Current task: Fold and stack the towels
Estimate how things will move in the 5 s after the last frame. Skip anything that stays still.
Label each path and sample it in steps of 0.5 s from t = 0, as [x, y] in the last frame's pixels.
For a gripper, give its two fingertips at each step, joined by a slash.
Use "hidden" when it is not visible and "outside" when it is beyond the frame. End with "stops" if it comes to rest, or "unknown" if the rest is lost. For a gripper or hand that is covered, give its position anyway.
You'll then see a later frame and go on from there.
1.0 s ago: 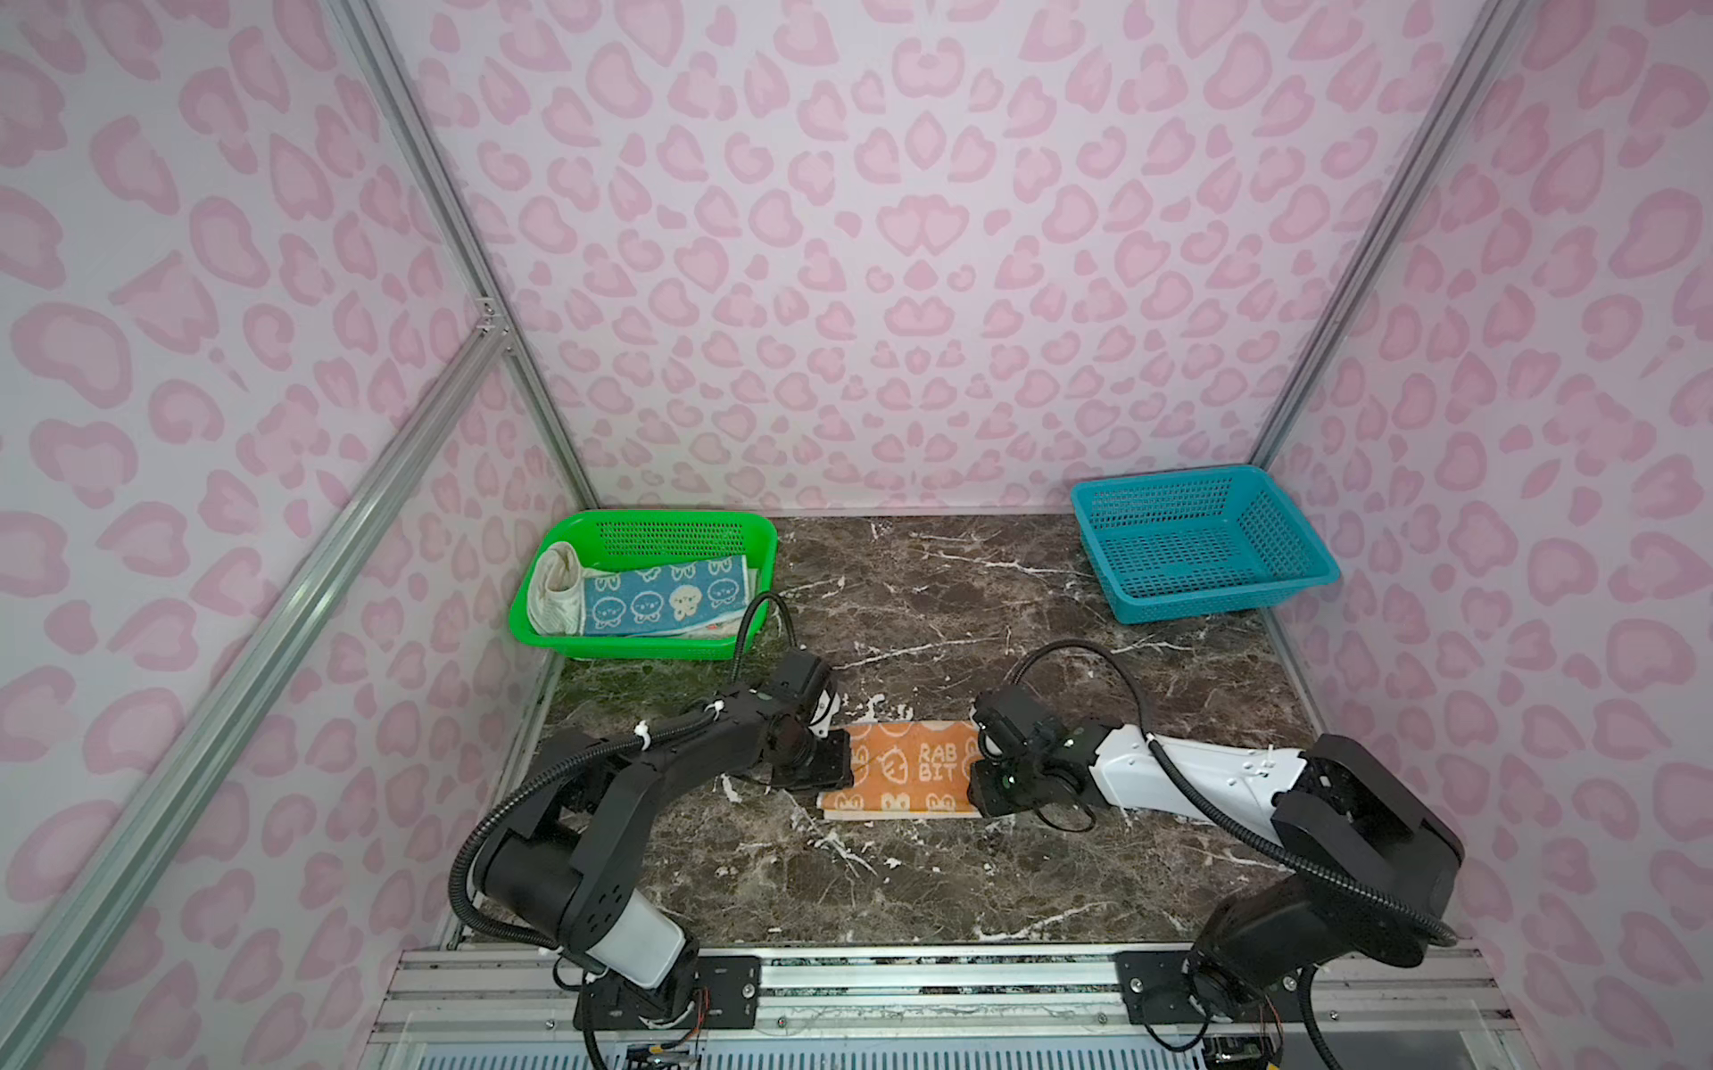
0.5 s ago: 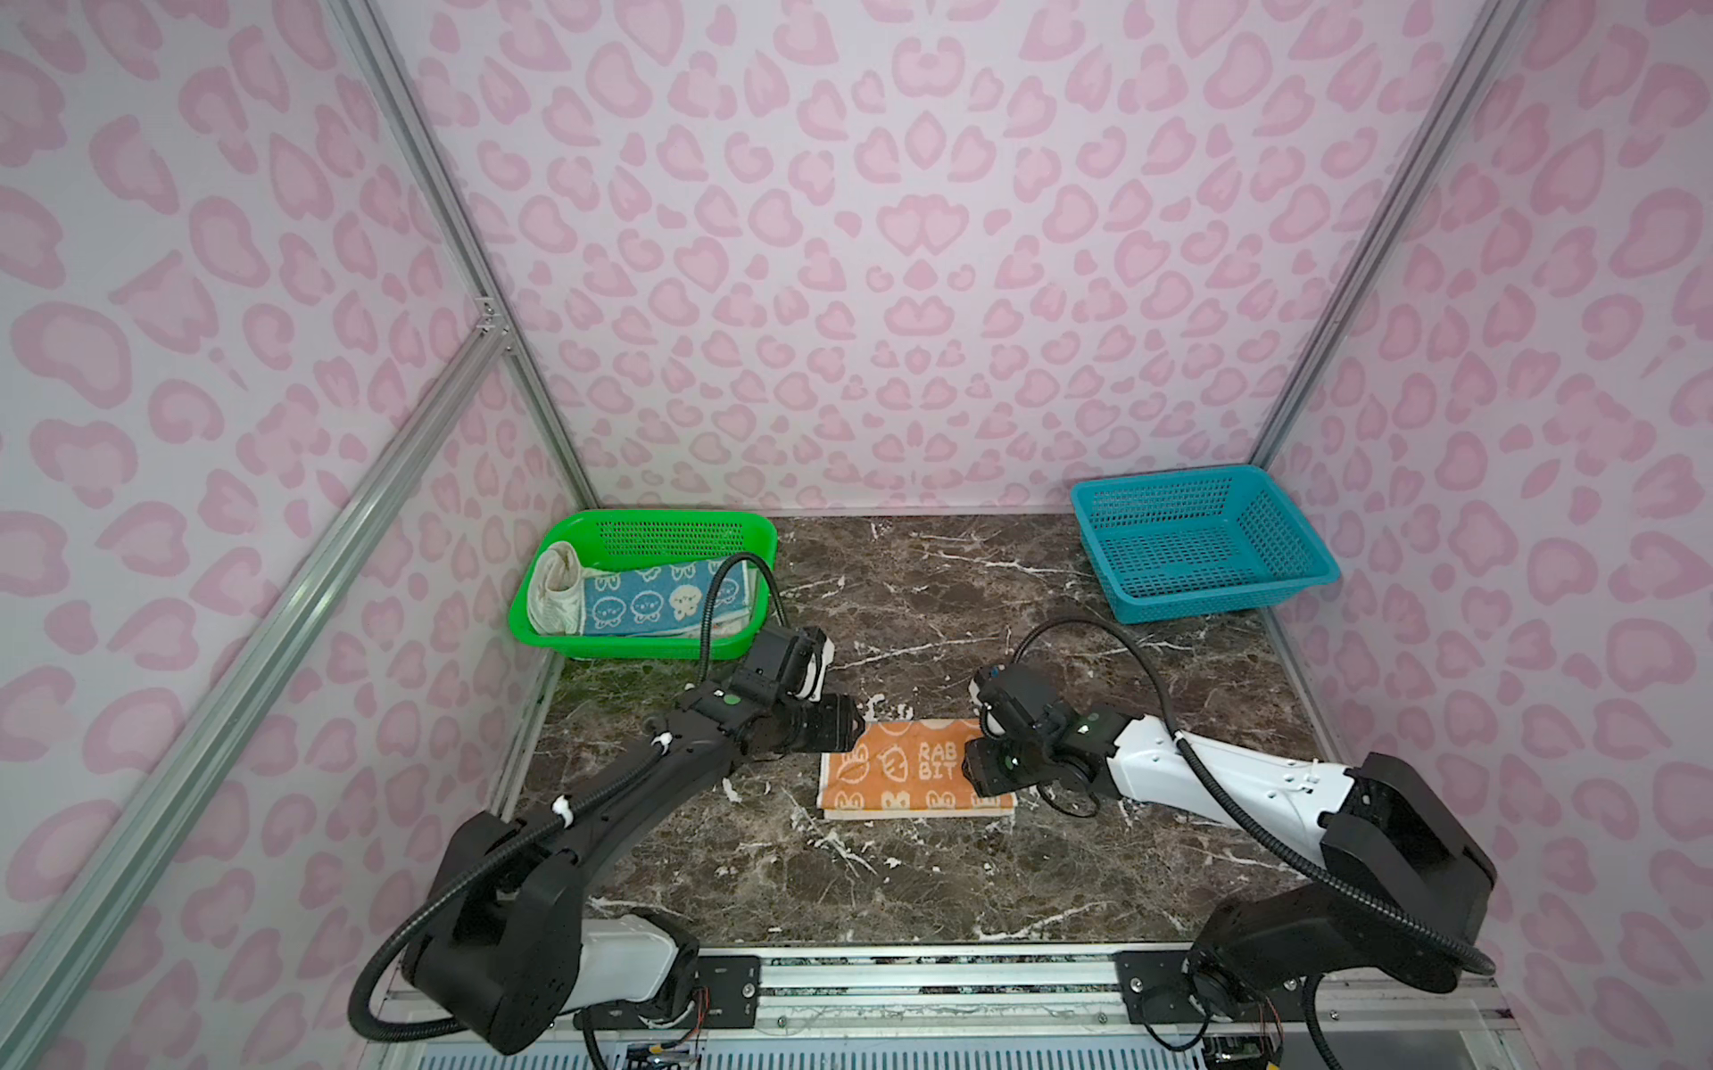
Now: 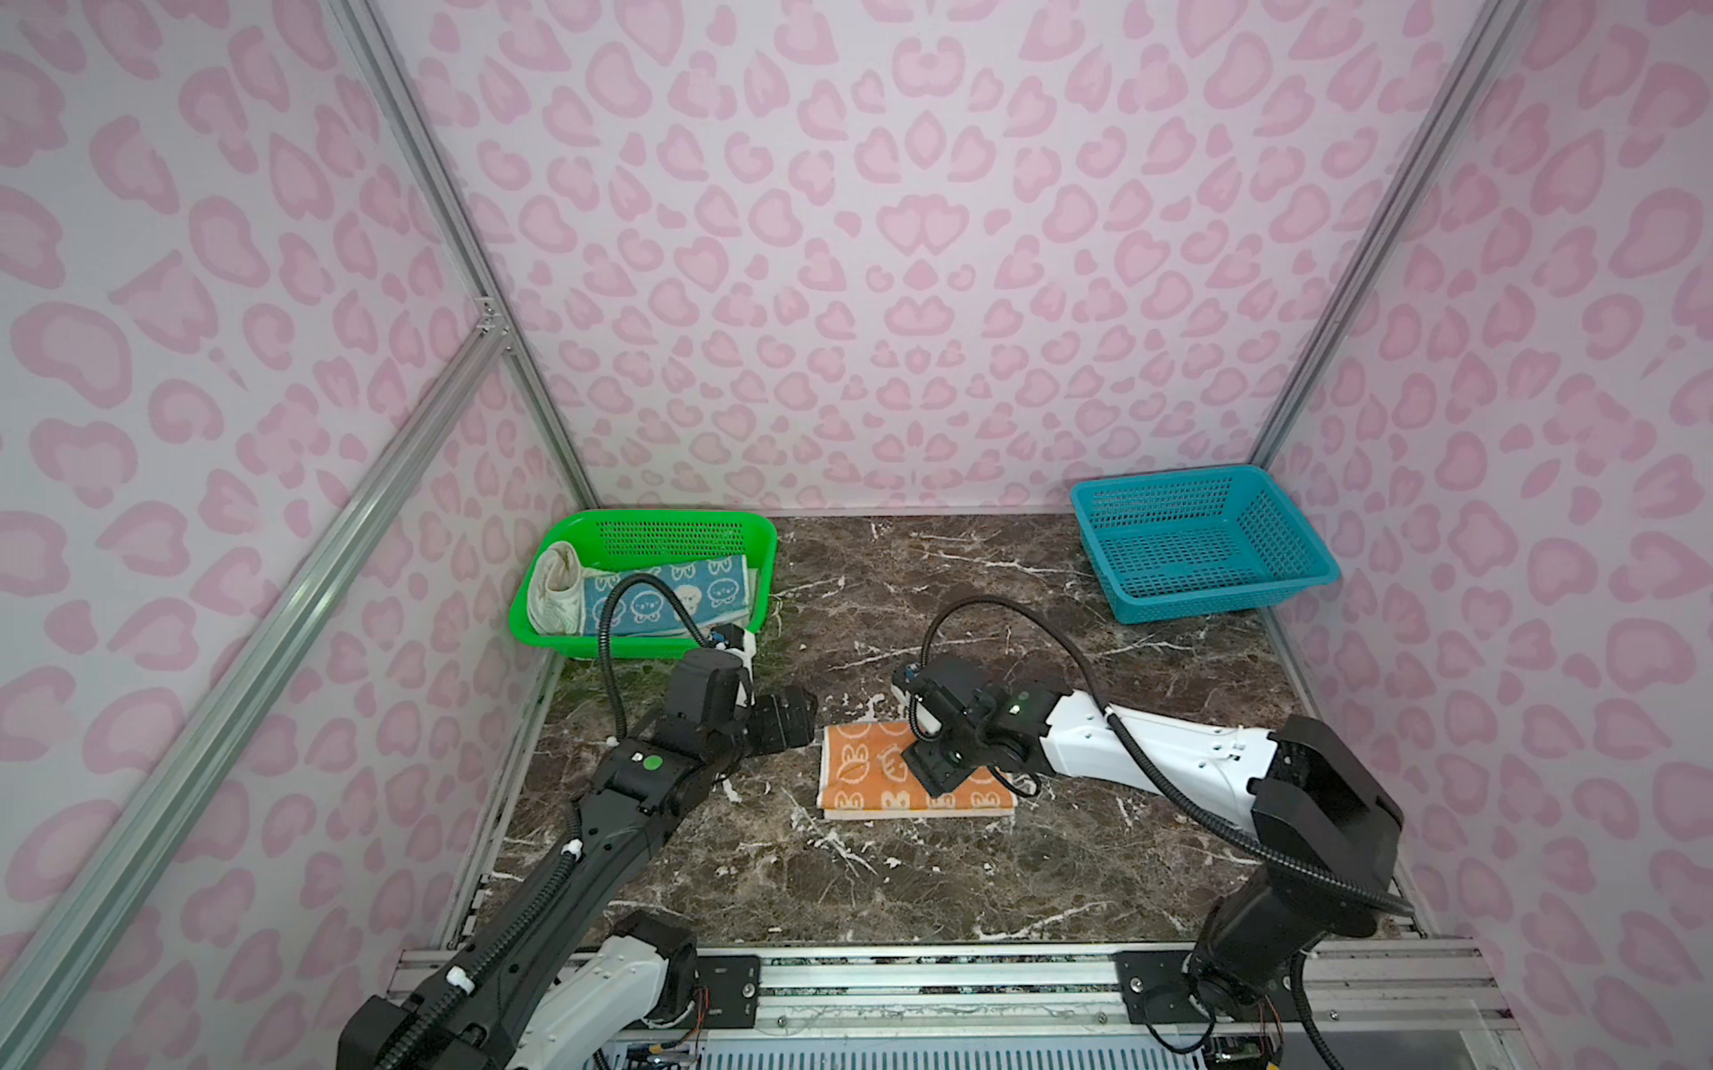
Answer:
robot's left gripper: [755, 707]/[814, 699] [733, 726]/[790, 708] [742, 727]/[797, 708] [746, 721]/[801, 701] [773, 738]/[823, 716] [784, 745]/[832, 722] [776, 739]/[825, 716] [779, 747]/[827, 723] [815, 760]/[856, 734] [842, 756]/[867, 739] [861, 725]/[861, 725]
robot's right gripper: [914, 768]/[953, 734] [896, 786]/[927, 744] [895, 787]/[916, 755] [892, 762]/[896, 758] [900, 759]/[902, 756] [889, 769]/[913, 743] [885, 802]/[908, 761] [893, 777]/[897, 771] [896, 778]/[898, 774] [889, 776]/[894, 769] [880, 779]/[911, 743]

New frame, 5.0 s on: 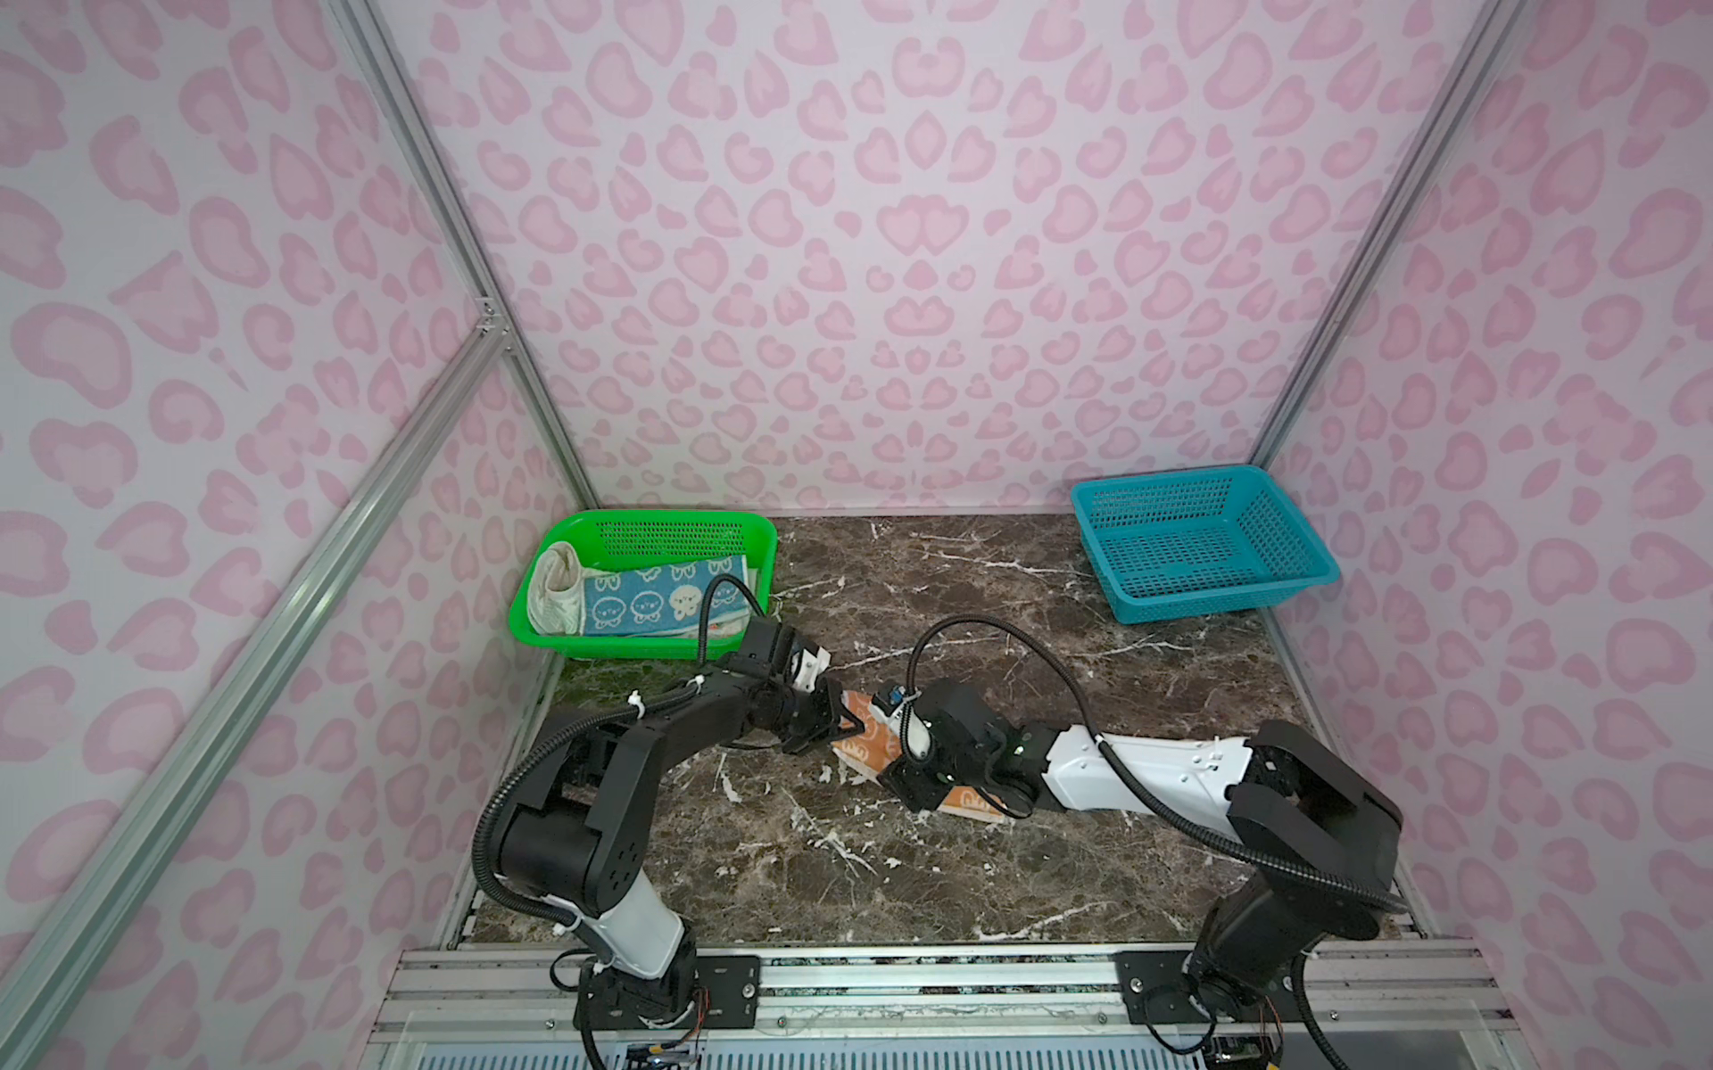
orange rabbit-print towel: [923, 760] [868, 686] [790, 609] [733, 568] [696, 586] [677, 597] stops
robot's left gripper: [861, 725]/[861, 725] [839, 651]/[840, 651] [771, 552]/[772, 552] [664, 533]/[665, 533] [631, 565]/[632, 565] [600, 574]/[642, 569] [572, 542]/[639, 527] [630, 593]/[697, 579] [656, 663]/[722, 650] [646, 669]/[710, 653] [640, 663]/[704, 650]
robot's right gripper: [880, 779]/[911, 743] [880, 750]/[929, 704] [854, 719]/[904, 675] [852, 706]/[902, 664] [850, 710]/[899, 668] [846, 710]/[895, 669] [849, 714]/[897, 672] [874, 699]/[925, 657] [1023, 654]/[1091, 636] [1136, 686]/[1211, 692] [1143, 665]/[1215, 675]

